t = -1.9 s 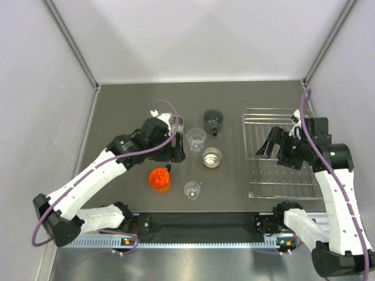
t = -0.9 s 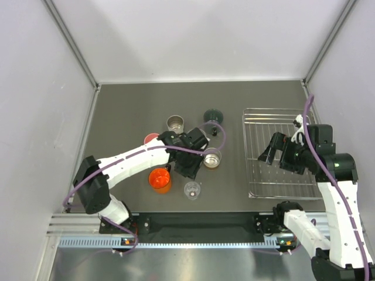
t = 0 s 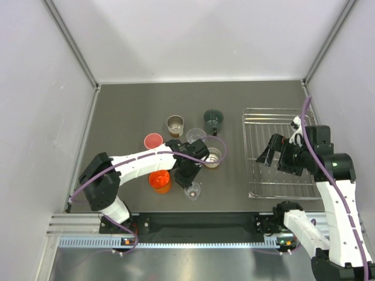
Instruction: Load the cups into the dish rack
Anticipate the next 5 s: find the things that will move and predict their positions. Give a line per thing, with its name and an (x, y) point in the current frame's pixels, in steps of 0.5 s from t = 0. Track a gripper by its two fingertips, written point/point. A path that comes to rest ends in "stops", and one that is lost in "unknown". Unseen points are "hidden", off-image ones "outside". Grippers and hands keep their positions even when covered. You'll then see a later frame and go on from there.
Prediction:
small clear glass: (192, 191) (218, 163) (229, 121) (229, 109) (230, 111) (233, 113) (231, 119) (259, 144) (291, 164) (314, 179) (299, 175)
robot's left gripper: (185, 188)/(187, 189) (209, 164)/(209, 164) (219, 117)/(219, 117) (220, 109)/(220, 109) (224, 112)/(224, 112) (225, 114)/(225, 114) (222, 122)/(219, 117) (177, 128)/(190, 123) (170, 133)/(185, 126) (172, 133)/(188, 126) (169, 137)/(185, 132)
robot's right gripper: (258, 160)/(278, 167) (252, 157)/(269, 162) (248, 131)/(255, 131) (251, 111)/(249, 112) (249, 110)/(244, 110) (236, 111)/(233, 112) (234, 116)/(234, 117) (256, 141)/(265, 146) (293, 166)/(303, 174) (315, 172)/(324, 181) (301, 170)/(310, 179)

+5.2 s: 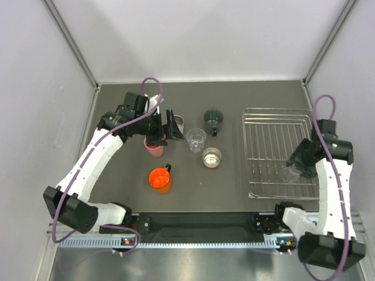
small clear glass: (291, 173) (263, 183) (262, 190) (261, 190) (260, 190) (259, 191) (259, 192) (258, 192) (256, 189) stops
robot's left gripper: (168, 144)/(184, 139) (156, 142)/(174, 136) (146, 142)/(166, 134) (146, 142)/(165, 134) (147, 144)/(165, 135) (147, 144)/(166, 135) (148, 146)/(166, 137) (149, 147)/(167, 138) (152, 148)/(170, 139) (159, 150)/(175, 143) (161, 144)/(179, 139)
robot's right gripper: (289, 167)/(299, 174) (260, 177)/(271, 181) (260, 184)/(270, 188) (258, 186)/(269, 190) (256, 185)/(267, 190) (259, 184)/(269, 189) (257, 186)/(268, 191) (251, 183)/(270, 191) (249, 179)/(269, 186) (249, 169)/(271, 177) (253, 156)/(277, 162)

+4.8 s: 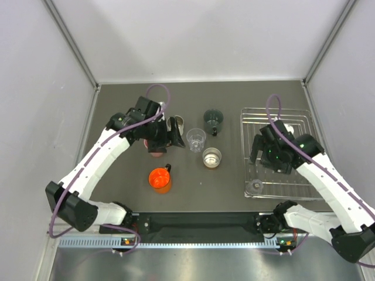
orange mug: (160, 180) (160, 180) (160, 180) (160, 180) (162, 179) (177, 156) (190, 133) (187, 115) (192, 115) (196, 115) (197, 114)
robot's left gripper: (166, 151)/(183, 146) (155, 150)/(171, 147) (141, 180)/(157, 177) (144, 181)/(155, 180) (150, 183)/(151, 183) (167, 157)/(167, 157) (194, 134)/(194, 134) (174, 110)/(174, 110) (182, 109)/(182, 109) (186, 106)/(186, 106) (187, 105)/(187, 105)
robot's right gripper: (252, 162)/(275, 169) (252, 157)/(276, 162) (246, 161)/(270, 164) (244, 161)/(267, 163) (244, 161)/(267, 163) (237, 152)/(259, 154) (224, 130)/(240, 134) (212, 119)/(221, 138) (204, 108)/(208, 129) (200, 114)/(203, 126) (198, 121)/(198, 124)

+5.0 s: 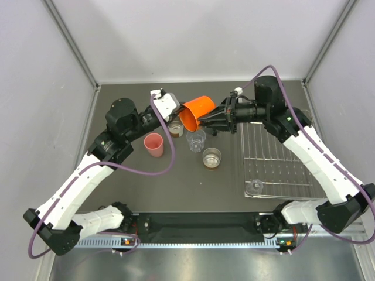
orange mug: (197, 114) (201, 118) (232, 122) (262, 126) (293, 129) (294, 129) (294, 128) (293, 129) stops
robot's left gripper: (187, 105)/(187, 105) (177, 98)/(193, 119) (136, 108)/(159, 116) (125, 126)/(147, 130) (115, 136)/(138, 139) (114, 138)/(136, 141) (113, 137)/(136, 141) (113, 138)/(136, 142) (116, 136)/(139, 139) (133, 129)/(153, 126) (144, 133)/(162, 125)
robot's right gripper: (198, 122)/(198, 124) (201, 129)/(202, 131) (257, 131)/(258, 132) (283, 145)/(284, 146) (281, 139)/(283, 140) (283, 138)/(285, 139) (284, 138)/(286, 139) (283, 137)/(287, 140) (276, 135)/(288, 144) (271, 136)/(287, 145) (252, 150)/(268, 157)

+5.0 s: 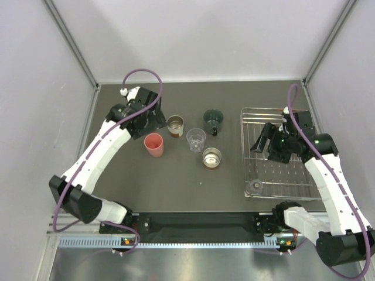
pink cup: (154, 145) (154, 145) (154, 145) (152, 140) (184, 104) (213, 96) (227, 107) (231, 110) stops
robot's left gripper: (143, 133)/(161, 125) (151, 138)/(162, 131) (155, 139)/(162, 135) (158, 134)/(158, 134) (179, 99)/(179, 99) (199, 93)/(199, 93) (213, 104)/(213, 104) (217, 107)/(217, 107) (219, 108)/(219, 108) stops
robot's right gripper: (252, 150)/(267, 157) (251, 152)/(267, 159) (253, 155)/(268, 162) (252, 155)/(267, 161) (240, 136)/(253, 143) (239, 118)/(243, 120) (237, 109)/(240, 113) (236, 112)/(238, 116) stops

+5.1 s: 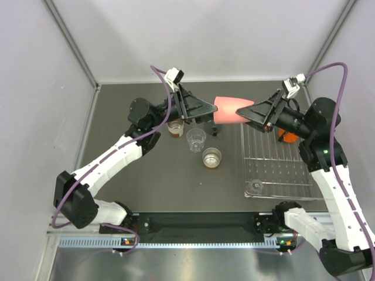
pink cup: (233, 111) (261, 129) (296, 147) (300, 145) (295, 149) stops
large clear glass: (196, 140) (196, 140) (196, 140) (196, 140) (196, 140) (196, 140) (196, 140) (196, 140) (196, 140) (198, 136) (205, 121)
robot's left gripper: (220, 111)/(216, 106) (194, 123)/(200, 114) (175, 143)/(189, 141) (162, 146)/(178, 146) (153, 150)/(171, 150) (154, 151)/(171, 149) (163, 148)/(179, 142) (173, 146)/(187, 139) (182, 145)/(191, 139) (187, 146)/(191, 144) (193, 133)/(193, 133)
robot's right gripper: (237, 111)/(239, 116) (260, 125)/(272, 134) (294, 141)/(307, 150) (298, 138)/(310, 147) (292, 142)/(304, 150) (289, 144)/(303, 154) (288, 141)/(308, 155) (270, 142)/(291, 152) (274, 149)/(297, 159) (276, 152)/(299, 161) (270, 146)/(293, 155)

